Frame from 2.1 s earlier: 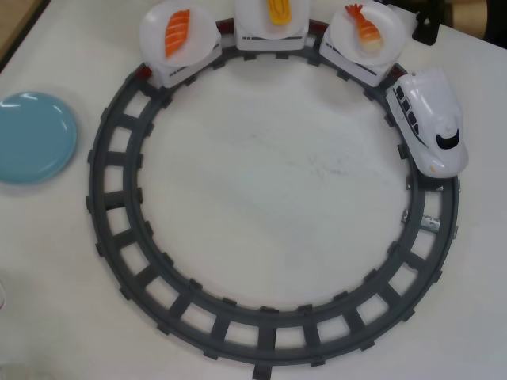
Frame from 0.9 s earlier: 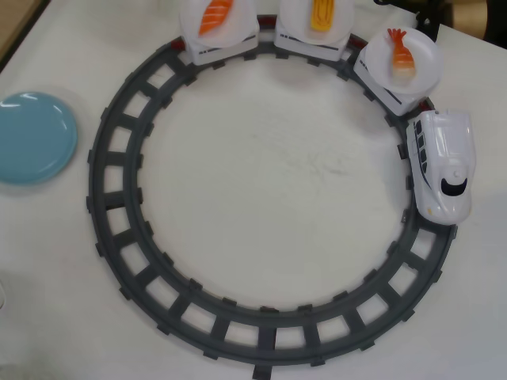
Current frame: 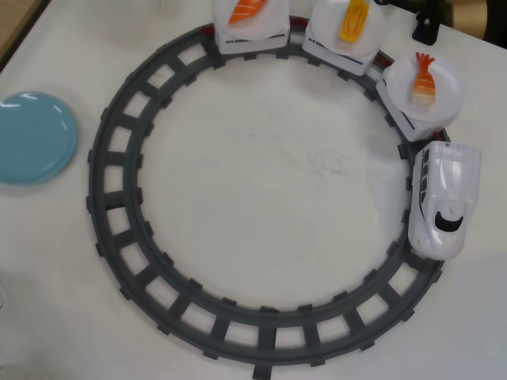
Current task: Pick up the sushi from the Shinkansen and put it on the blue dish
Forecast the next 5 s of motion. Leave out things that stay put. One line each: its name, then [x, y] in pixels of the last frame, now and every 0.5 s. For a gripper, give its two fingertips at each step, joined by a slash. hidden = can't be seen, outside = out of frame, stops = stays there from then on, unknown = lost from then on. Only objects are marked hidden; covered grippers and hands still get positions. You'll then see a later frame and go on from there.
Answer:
shrimp sushi: [424, 83] [433, 98] [439, 116] [445, 134] [451, 152] [451, 171] [451, 190] [448, 210] [443, 227] [436, 244] [425, 263]
yellow egg sushi: [354, 21] [370, 29] [384, 41] [399, 53] [414, 65] [424, 80] [435, 96] [444, 113] [450, 132] [454, 150] [455, 169]
salmon sushi: [248, 7] [265, 6] [285, 7] [304, 8] [323, 9] [340, 17] [358, 24] [375, 32] [389, 44] [404, 56] [417, 71]
white Shinkansen toy locomotive: [445, 199] [442, 216] [434, 234] [426, 251] [417, 268] [404, 283] [391, 297] [375, 310] [357, 319] [338, 327] [317, 333]
white robot gripper: outside outside outside outside [326, 264]/[330, 306] [338, 281]/[344, 325] [351, 298]/[357, 345] [376, 291]/[389, 348] [376, 255]/[405, 321] [375, 228]/[412, 301] [380, 243]/[412, 311]

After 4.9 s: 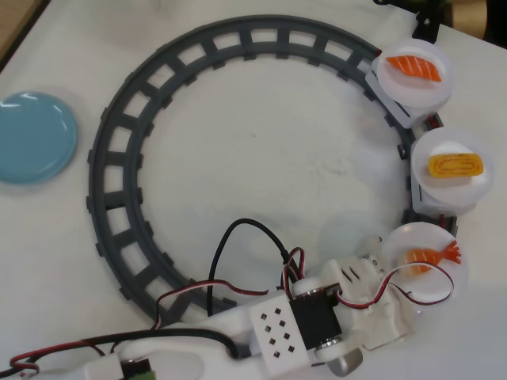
shrimp sushi: [426, 259] [421, 277] [415, 290] [403, 305] [381, 319] [362, 328] [340, 337] [320, 345] [295, 354] [266, 356] [253, 358]
yellow egg sushi: [455, 165] [455, 185] [452, 203] [446, 222] [438, 241] [427, 259] [414, 276] [398, 291] [381, 304] [362, 314] [341, 322]
salmon sushi: [414, 68] [425, 83] [434, 98] [443, 116] [449, 134] [453, 153] [455, 175] [454, 194] [450, 213] [444, 232] [435, 249]
white Shinkansen toy locomotive: [322, 332] [300, 336] [276, 337] [246, 335] [224, 329] [203, 322] [182, 310] [164, 297] [148, 282] [136, 266] [128, 249]
white robot gripper: [380, 239]/[414, 310] [379, 257]/[404, 315] [377, 267]/[400, 321] [382, 278]/[398, 329] [366, 261]/[376, 323] [336, 264]/[334, 327] [319, 293]/[310, 353] [297, 310]/[287, 365] [266, 308]/[260, 365] [239, 296]/[232, 358] [240, 315]/[227, 367]

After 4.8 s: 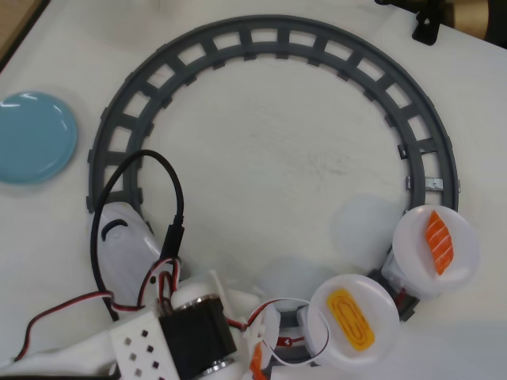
shrimp sushi: [253, 358] hidden hidden hidden hidden [51, 248] [3, 162] [10, 136] [5, 142] [9, 139] [16, 133]
yellow egg sushi: [350, 319] [328, 326] [305, 329] [281, 331] [257, 328] [233, 324] [210, 315] [189, 304] [170, 291] [152, 276] [137, 259]
salmon sushi: [439, 242] [428, 259] [415, 275] [400, 291] [381, 304] [361, 315] [338, 323] [315, 328] [292, 330] [268, 330] [244, 326]
white Shinkansen toy locomotive: [131, 256] [124, 239] [118, 220] [113, 201] [111, 181] [109, 161] [110, 142] [116, 125] [123, 109] [132, 95] [144, 81]
white robot gripper: [248, 306]/[234, 365] [229, 330]/[217, 371] [211, 328]/[199, 357] [190, 311]/[178, 332] [123, 275]/[109, 294] [53, 230]/[37, 245] [13, 147]/[1, 149] [24, 126]/[4, 119] [19, 133]/[1, 124] [25, 131]/[4, 120] [32, 126]/[7, 114]

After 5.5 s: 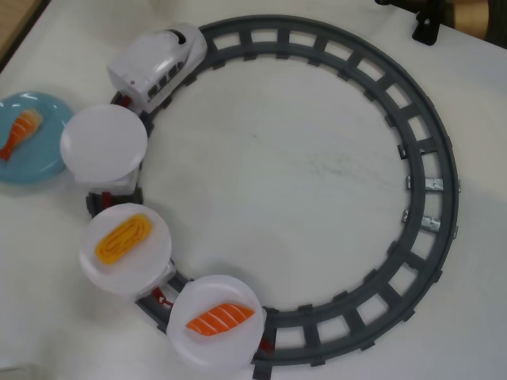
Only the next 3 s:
yellow egg sushi: [124, 239] [114, 219] [108, 199] [104, 179] [102, 158] [104, 138] [109, 118]
salmon sushi: [220, 319] [198, 310] [179, 298] [161, 283] [145, 267] [132, 249] [120, 231]
white Shinkansen toy locomotive: [157, 67] [172, 55] [188, 46] [204, 37] [222, 29] [239, 24] [259, 21]

